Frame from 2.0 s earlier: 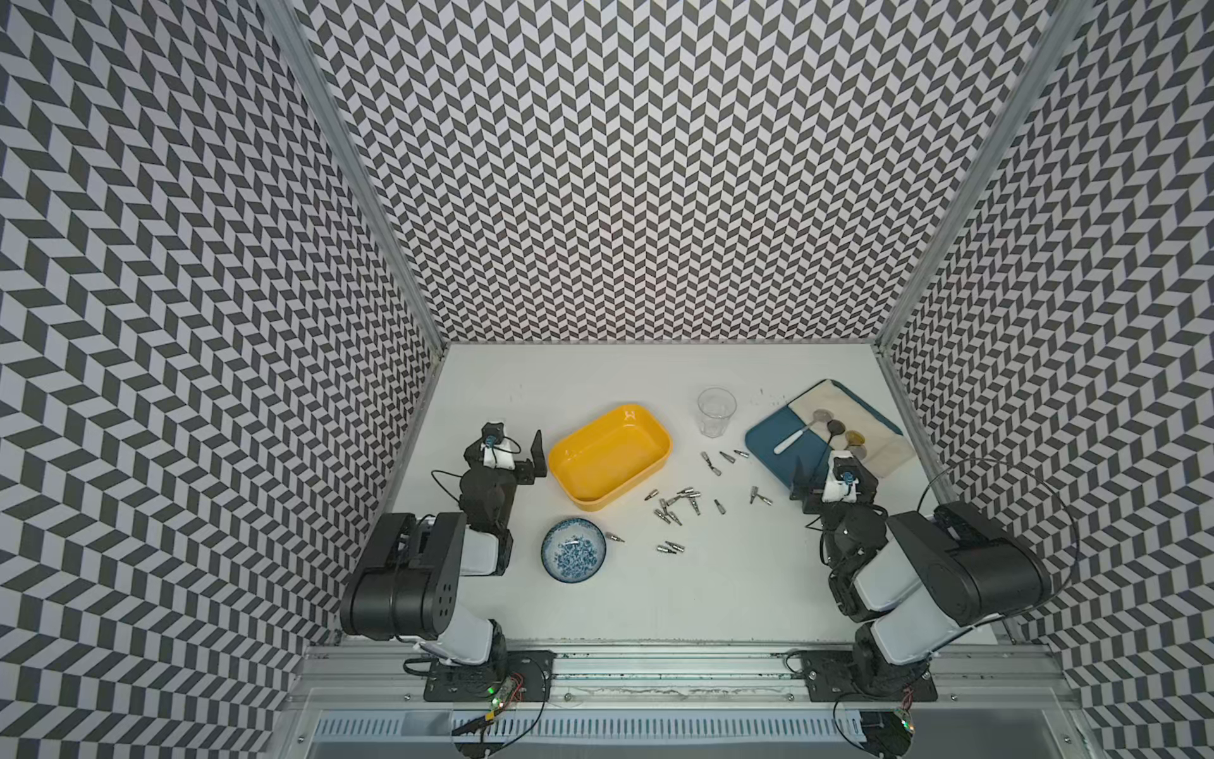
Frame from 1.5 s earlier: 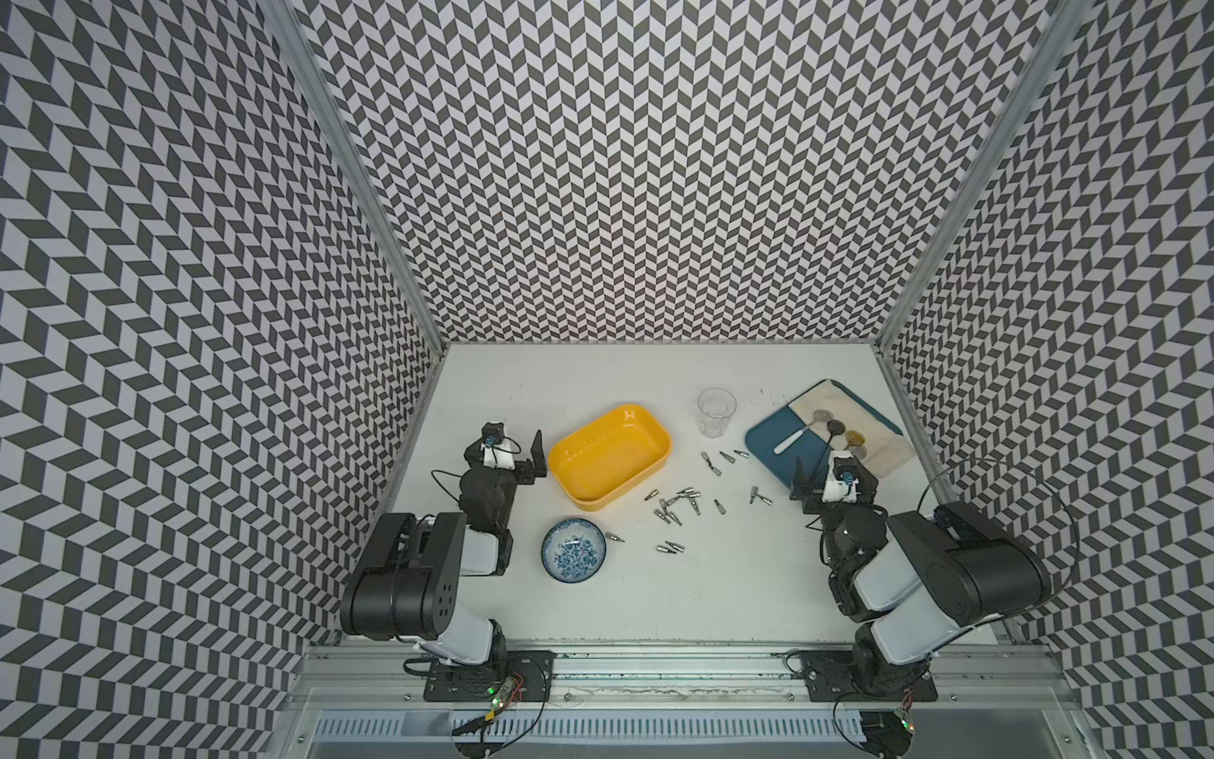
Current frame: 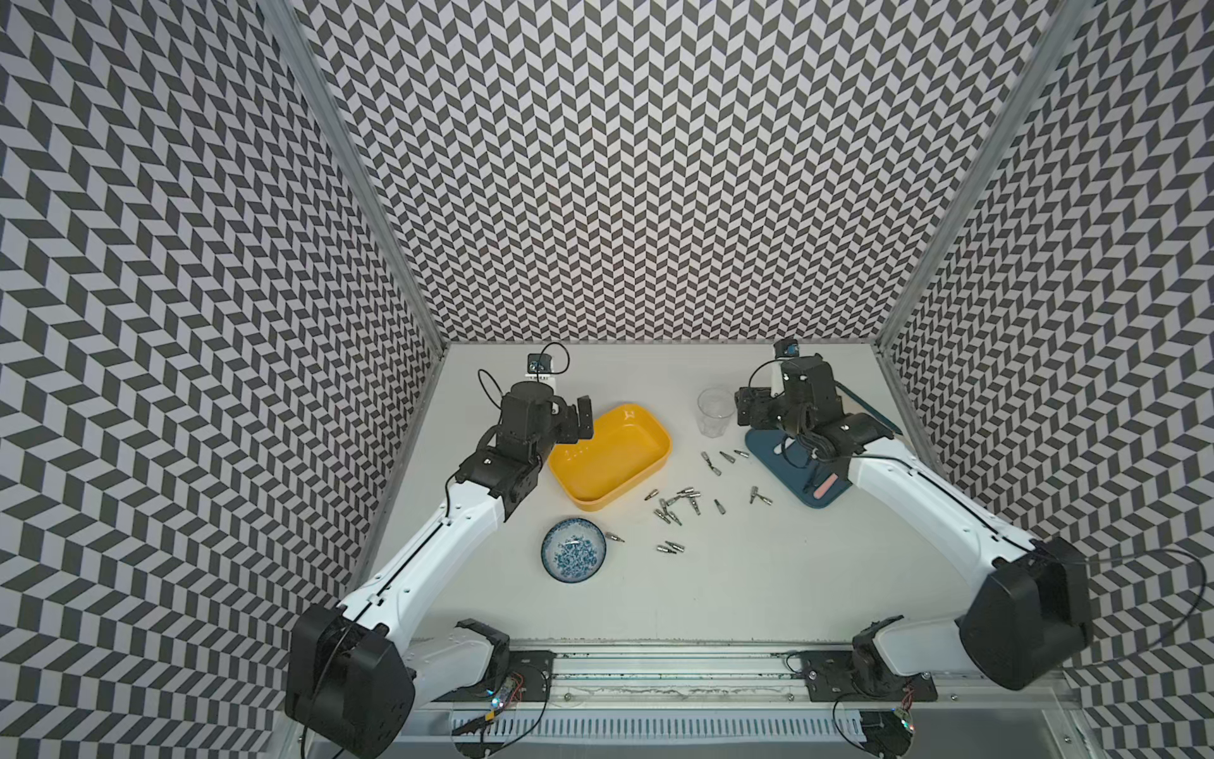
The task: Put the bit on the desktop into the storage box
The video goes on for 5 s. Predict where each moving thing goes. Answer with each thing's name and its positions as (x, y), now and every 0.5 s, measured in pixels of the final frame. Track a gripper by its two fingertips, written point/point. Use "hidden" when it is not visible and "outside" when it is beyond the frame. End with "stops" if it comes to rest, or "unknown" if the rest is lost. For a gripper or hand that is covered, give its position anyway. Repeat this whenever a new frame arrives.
robot's left gripper: (533, 398)/(584, 398) (561, 424)/(611, 425) (573, 440)/(622, 442) (585, 450)/(633, 453) (590, 456)/(639, 461) (604, 475)/(652, 486) (614, 489)/(661, 504) (619, 507)/(665, 526) (609, 516)/(656, 529) (617, 524)/(662, 542) (625, 537)/(667, 561)
robot's right gripper: (737, 396)/(780, 395) (738, 474)/(774, 475) (741, 487)/(769, 488) (741, 489)/(763, 489) (742, 491)/(762, 491) (745, 493)/(761, 493) (749, 493)/(758, 493) (744, 484)/(749, 484) (664, 410)/(668, 409) (633, 438)/(637, 437) (636, 443)/(639, 442)

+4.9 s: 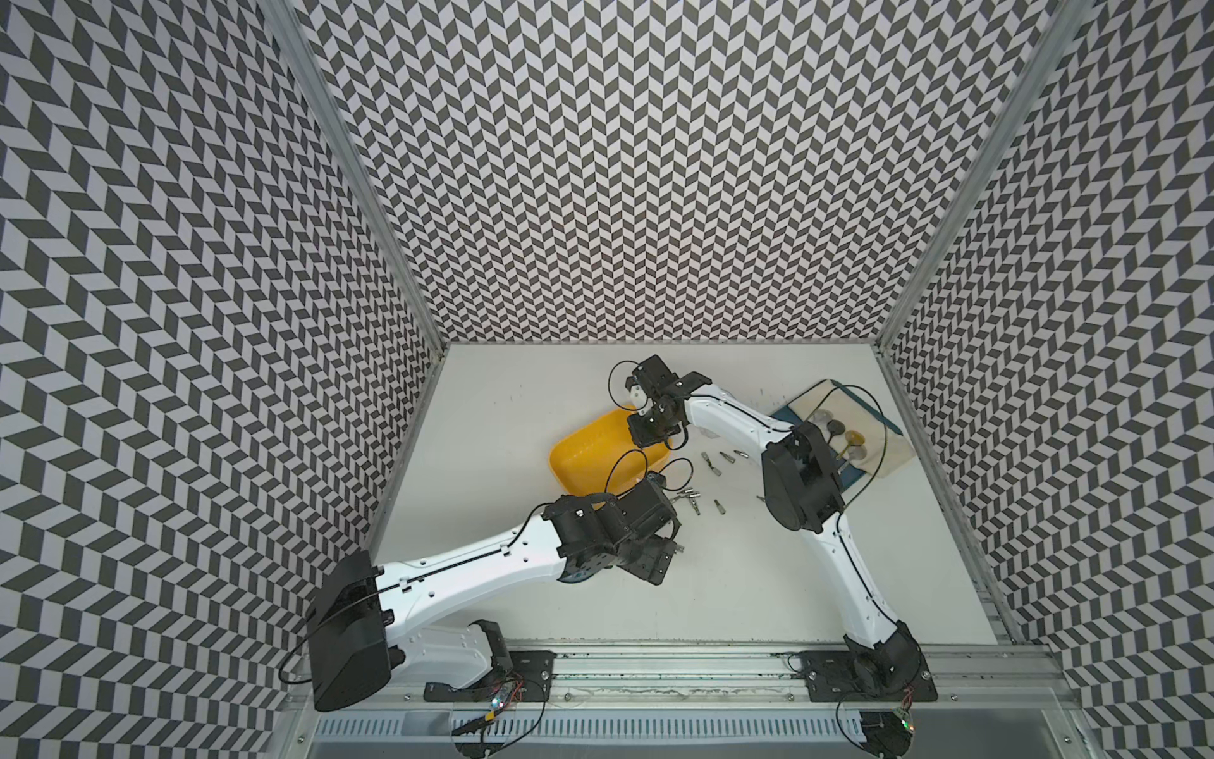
robot's left gripper: (623, 536)/(666, 558) (634, 537)/(673, 564) (641, 537)/(676, 564) (645, 543)/(675, 568) (646, 546)/(668, 566) (642, 547)/(661, 565) (651, 541)/(669, 558) (656, 540)/(670, 554) stops
robot's right gripper: (635, 440)/(639, 439) (633, 443)/(637, 442) (620, 443)/(637, 436) (615, 403)/(635, 397) (693, 392)/(715, 393) (717, 393)/(739, 395) (732, 403)/(754, 405) (738, 413)/(760, 415) (742, 429)/(764, 432) (746, 448)/(768, 451) (747, 454)/(769, 457)

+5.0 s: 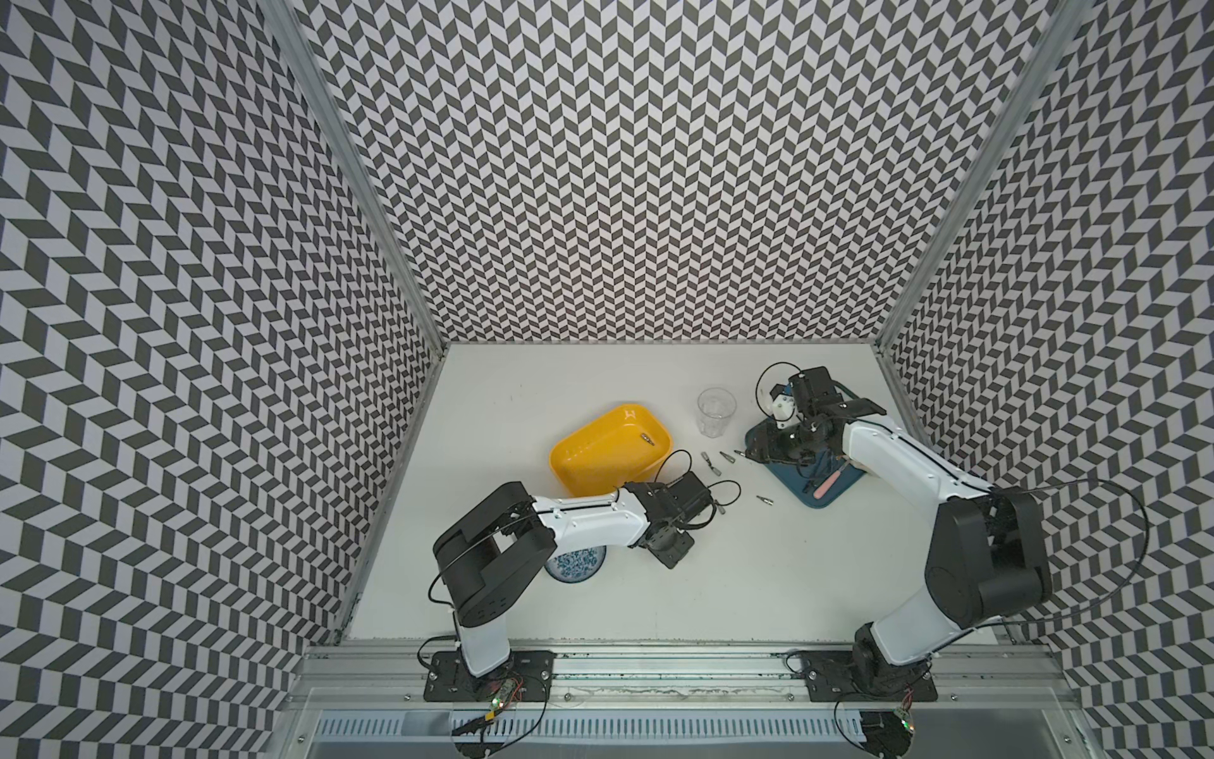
robot's left gripper: (665, 541)/(673, 549) (669, 545)/(673, 549) (664, 534)/(668, 537) (614, 470)/(618, 472) (605, 480)/(610, 482) (587, 472)/(591, 473) stops
robot's right gripper: (747, 454)/(769, 457) (746, 474)/(769, 477) (747, 485)/(776, 487) (750, 499)/(780, 501) (748, 498)/(776, 498) (741, 503)/(766, 501) (747, 507)/(766, 504) (746, 511)/(760, 509) (749, 513)/(755, 512) stops

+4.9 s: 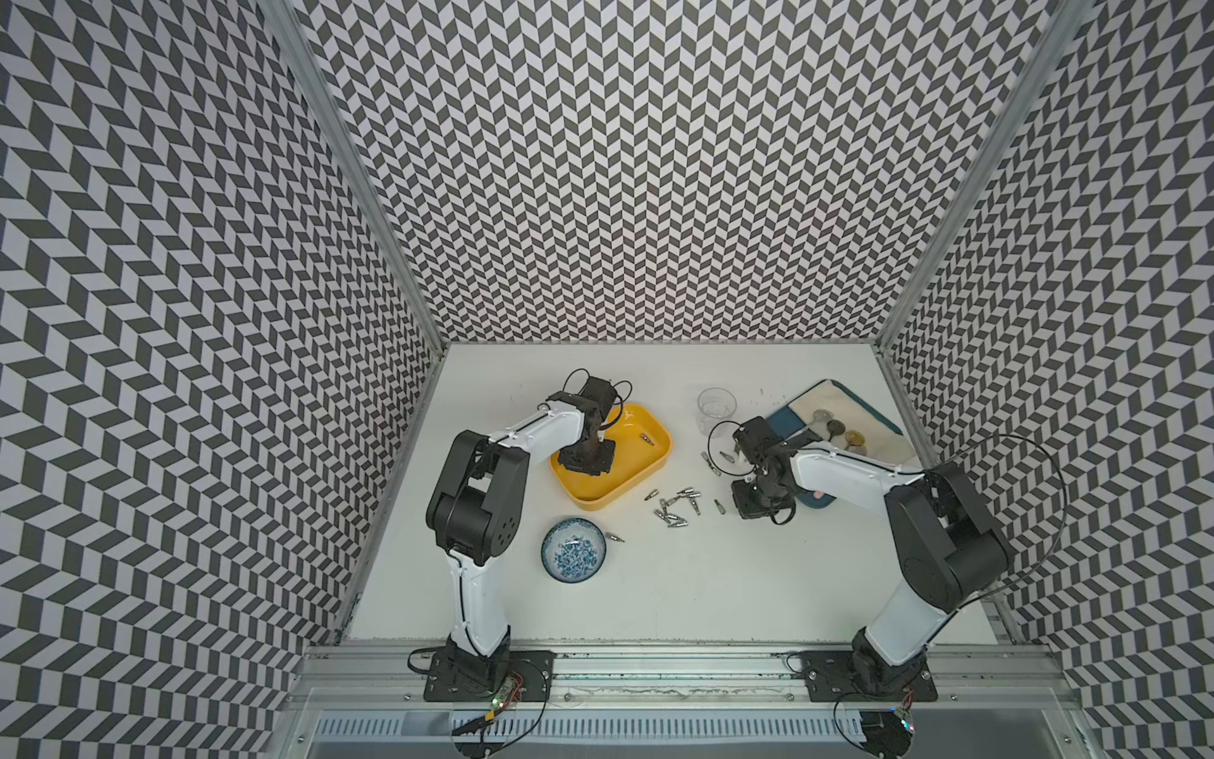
robot's left gripper: (589, 470)/(597, 471) (589, 464)/(601, 466) (582, 444)/(605, 446) (579, 485)/(603, 486) (585, 499)/(608, 500) (597, 510)/(621, 513) (609, 522)/(633, 526) stops
robot's right gripper: (745, 514)/(749, 513) (725, 482)/(730, 481) (659, 431)/(664, 429) (625, 447)/(629, 445) (629, 459)/(633, 457) (621, 458)/(634, 452) (624, 415)/(646, 406) (698, 473)/(723, 466) (714, 503)/(738, 496) (709, 508)/(729, 503) (711, 515)/(728, 510)

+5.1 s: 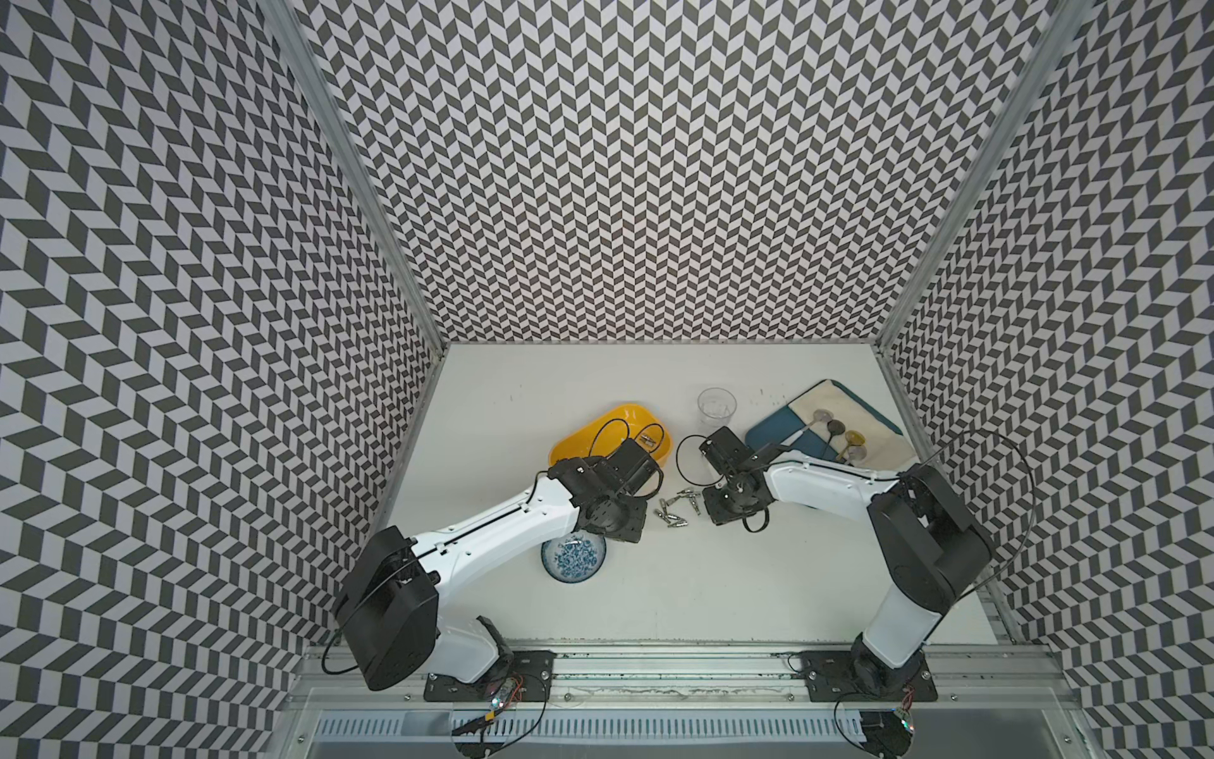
robot's left gripper: (614, 522)/(637, 527) (621, 516)/(644, 521) (630, 509)/(653, 514) (660, 500)/(682, 506) (672, 507)/(694, 513) (681, 509)/(702, 515) (685, 508)/(707, 513) (690, 505)/(707, 509) (691, 503)/(700, 506) (690, 505)/(695, 506) (632, 440)/(637, 441)
robot's right gripper: (712, 515)/(728, 510) (715, 513)/(723, 511) (725, 510)/(729, 509) (753, 479)/(757, 479) (765, 475)/(770, 475) (766, 477)/(771, 477) (767, 477)/(772, 477) (769, 477)/(774, 477) (770, 478)/(775, 478) (769, 470)/(774, 470) (735, 441)/(740, 441)

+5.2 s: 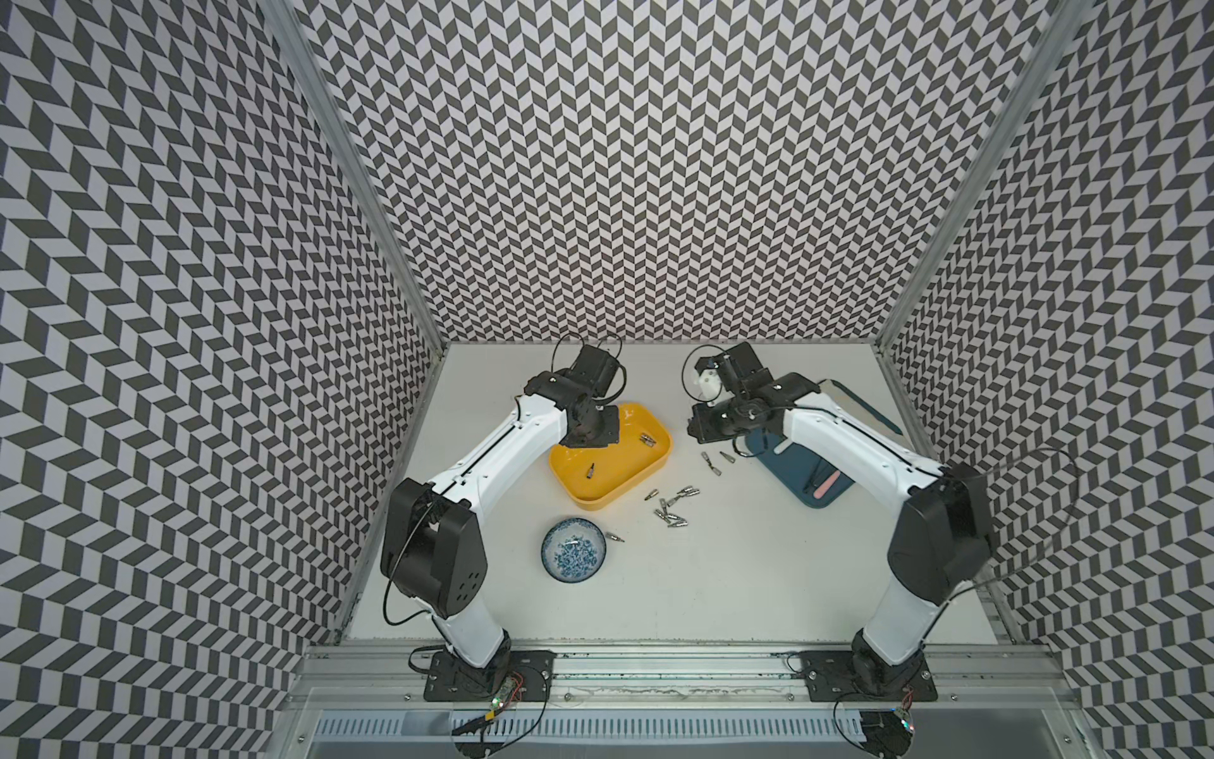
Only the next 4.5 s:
robot's left gripper: (599, 438)/(604, 438) (581, 457)/(586, 456) (577, 462)/(582, 462) (578, 461)/(583, 461) (578, 464)/(583, 463) (587, 463)/(591, 462) (599, 469)/(603, 469) (602, 474)/(606, 474) (607, 474)/(612, 474) (607, 472)/(619, 472)
robot's right gripper: (689, 431)/(694, 431) (632, 438)/(636, 437) (632, 448)/(636, 447) (632, 454)/(636, 453) (624, 452)/(635, 448) (632, 415)/(645, 412) (693, 425)/(711, 423) (718, 452)/(736, 452) stops

